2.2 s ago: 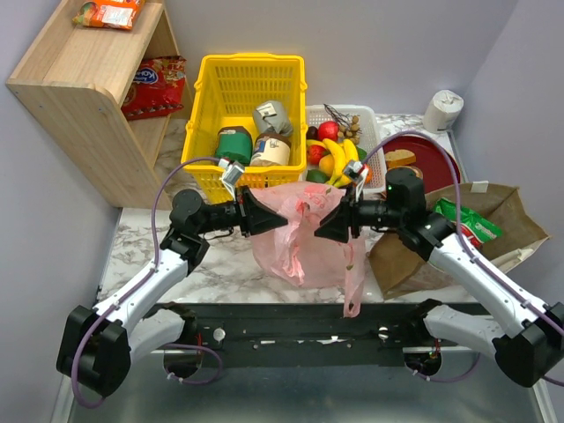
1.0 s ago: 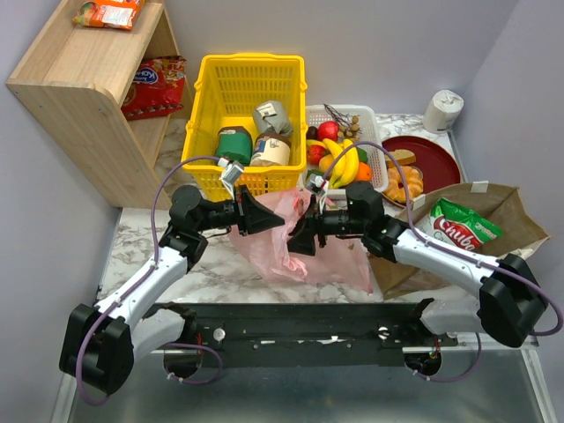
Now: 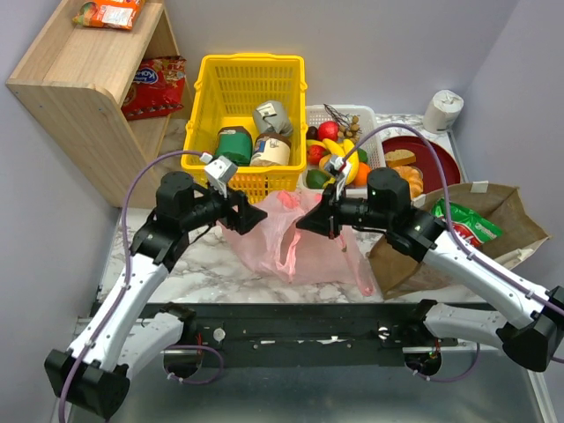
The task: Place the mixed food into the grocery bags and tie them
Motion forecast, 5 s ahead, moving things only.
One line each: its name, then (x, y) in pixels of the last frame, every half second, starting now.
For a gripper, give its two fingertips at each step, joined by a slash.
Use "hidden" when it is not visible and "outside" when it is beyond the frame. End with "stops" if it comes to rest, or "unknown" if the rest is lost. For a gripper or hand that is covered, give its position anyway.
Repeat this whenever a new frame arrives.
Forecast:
pink plastic bag: (298, 241) (311, 239) (312, 243) (311, 244) (302, 237) (299, 238) (298, 237) (296, 237) (297, 235) (297, 236) (297, 242)
yellow banana bunch: (341, 163) (341, 163) (341, 163) (341, 163) (341, 163) (341, 163) (341, 163) (342, 162) (336, 161) (316, 183) (299, 208)
robot's left gripper: (249, 198)/(267, 213) (278, 205)/(295, 231) (284, 215)/(302, 240) (285, 229)/(288, 233) (277, 219)/(277, 219) (273, 219)/(273, 219) (272, 216)/(272, 216) (272, 216)/(272, 216) (271, 210)/(271, 210) stops
robot's right gripper: (297, 223)/(297, 223) (298, 215)/(298, 215) (299, 215)/(299, 215) (298, 215)/(298, 215) (325, 172)/(350, 163) (335, 153)/(362, 153) (335, 158)/(362, 157) (336, 164)/(354, 162) (352, 135)/(376, 134) (313, 195)/(333, 186) (289, 211)/(308, 200)

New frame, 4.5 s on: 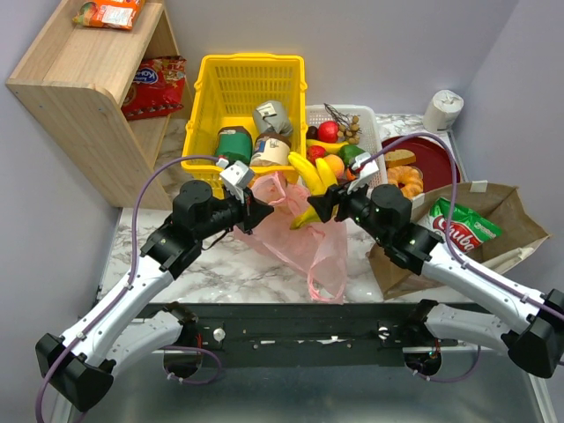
pink plastic bag: (297, 236) (298, 242) (295, 247) (288, 252) (281, 255) (279, 253) (283, 256) stops
yellow banana bunch: (314, 187) (298, 209) (290, 230) (287, 245) (277, 252) (275, 252) (272, 254) (269, 256) stops
orange: (359, 174) (359, 174) (359, 174) (359, 174) (359, 174) (359, 174) hidden (358, 174) (359, 171) (327, 182) (259, 225)
robot's left gripper: (274, 207)/(274, 207) (273, 207)/(273, 207) (269, 205)/(269, 205) (263, 201)/(263, 201) (266, 203)/(266, 203) (258, 201)/(258, 201) stops
robot's right gripper: (311, 195)/(331, 186) (287, 215)/(306, 204) (287, 242)/(306, 230) (292, 262)/(307, 243) (276, 265)/(287, 241) (288, 215)/(313, 190) (324, 166)/(351, 159) (341, 167)/(367, 162) (351, 177)/(367, 173) (331, 152)/(351, 145) (259, 237)/(270, 223)

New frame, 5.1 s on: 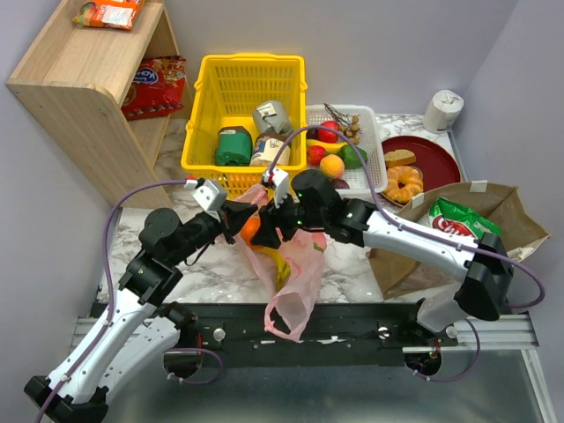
orange: (253, 232) (260, 253) (263, 263) stops
dark purple fruit: (338, 186) (338, 186) (338, 186) (338, 186) (339, 186) (327, 185) (276, 201) (261, 226) (247, 248) stops
robot's right gripper: (253, 239)/(264, 225) (249, 240)/(268, 221) (313, 192)/(339, 181) (333, 171)/(355, 167) (331, 191)/(351, 186) (341, 183)/(358, 178) (264, 217)/(275, 204) (247, 239)/(261, 216) (318, 179)/(340, 170) (316, 177)/(339, 175) (312, 187)/(333, 188)

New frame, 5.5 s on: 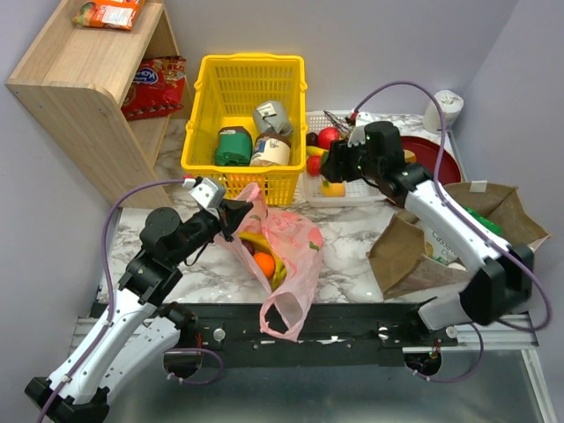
pink plastic bag: (278, 257) (278, 259) (277, 258) (272, 255) (269, 251) (269, 246) (272, 228) (283, 228) (289, 238) stops
yellow banana bunch: (265, 256) (266, 257) (266, 257) (264, 258) (263, 258) (264, 258) (271, 237) (279, 233) (283, 239) stops
orange: (263, 264) (264, 265) (263, 265) (262, 266) (262, 267) (262, 266) (272, 257) (280, 261) (281, 269) stops
dark green avocado: (330, 162) (275, 221) (253, 244) (251, 245) (249, 246) (250, 245) hidden hidden hidden hidden hidden
robot's left gripper: (253, 203)/(253, 203) (252, 203)/(252, 203) (251, 202)/(251, 202) (250, 200)/(250, 200) (248, 200)/(248, 200) (246, 200)/(246, 200) (238, 178)/(238, 178) (246, 180)/(246, 180) (245, 184)/(255, 189) (225, 178)/(252, 200) (201, 154)/(230, 167)
robot's right gripper: (319, 171)/(338, 166) (249, 242)/(259, 226) (262, 249)/(277, 225) (276, 302)/(281, 271) (267, 347)/(268, 315) (265, 342)/(267, 323) (295, 203)/(295, 203) (339, 171)/(339, 171) (320, 183)/(352, 158) (290, 182)/(309, 142) (268, 176)/(267, 142)

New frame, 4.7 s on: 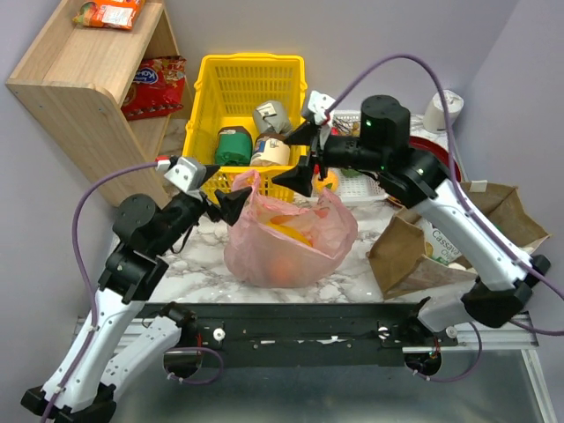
yellow banana bunch: (284, 238) (284, 238) (284, 238) (284, 238) (285, 238) (290, 239) (290, 238) (290, 238) (291, 239) (294, 243) (295, 247)
robot's left gripper: (221, 165)/(251, 186) (215, 160)/(238, 176) (231, 168)/(246, 193) (233, 169)/(247, 193) (253, 178)/(264, 199) (272, 196)/(279, 214) (276, 195)/(285, 215) (270, 187)/(283, 206) (263, 181)/(279, 202) (282, 188)/(292, 205) (288, 209)/(288, 209)
robot's right gripper: (272, 179)/(282, 143) (265, 181)/(260, 149) (259, 187)/(253, 161) (253, 189)/(248, 172) (258, 188)/(258, 188) (266, 172)/(266, 172) (266, 176)/(266, 176) (266, 184)/(266, 184) (268, 185)/(268, 185) (269, 186)/(269, 186) (272, 181)/(272, 181)

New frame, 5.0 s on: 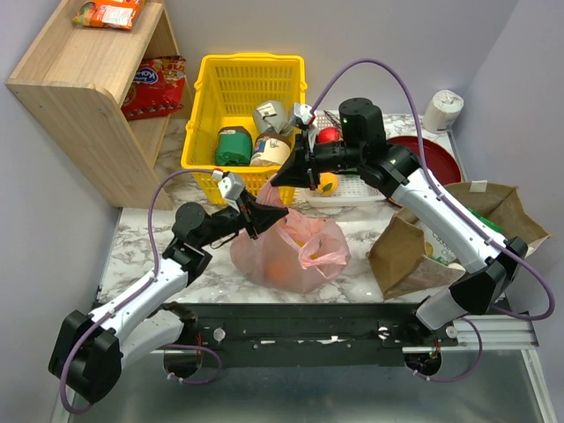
pink plastic bag: (288, 244) (286, 241) (285, 240) (283, 240) (283, 240) (284, 239) (288, 233) (291, 226) (291, 236) (295, 235) (296, 238)
yellow banana bunch: (295, 247) (296, 246) (295, 246) (295, 246) (295, 246) (295, 246) hidden hidden hidden (308, 241) (312, 243)
orange: (277, 270) (277, 270) (278, 270) (278, 270) (278, 270) (279, 271) hidden hidden hidden (301, 263) hidden
robot's left gripper: (288, 209)/(288, 209) (277, 199)/(277, 199) (276, 200)/(276, 200) (275, 200)/(275, 200) (274, 201)/(274, 201) (275, 201)/(275, 201) (273, 199)/(273, 199) (241, 202)/(241, 202) (251, 212)/(251, 212) (286, 207)/(286, 207) (298, 210)/(298, 210)
robot's right gripper: (272, 181)/(272, 181) (303, 214)/(307, 180) (312, 236)/(313, 201) (320, 246)/(318, 209) (303, 243)/(303, 211) (289, 240)/(288, 209) (284, 218)/(284, 218) (369, 155)/(369, 155) (364, 176)/(364, 176) (305, 194)/(305, 194) (295, 206)/(295, 205)

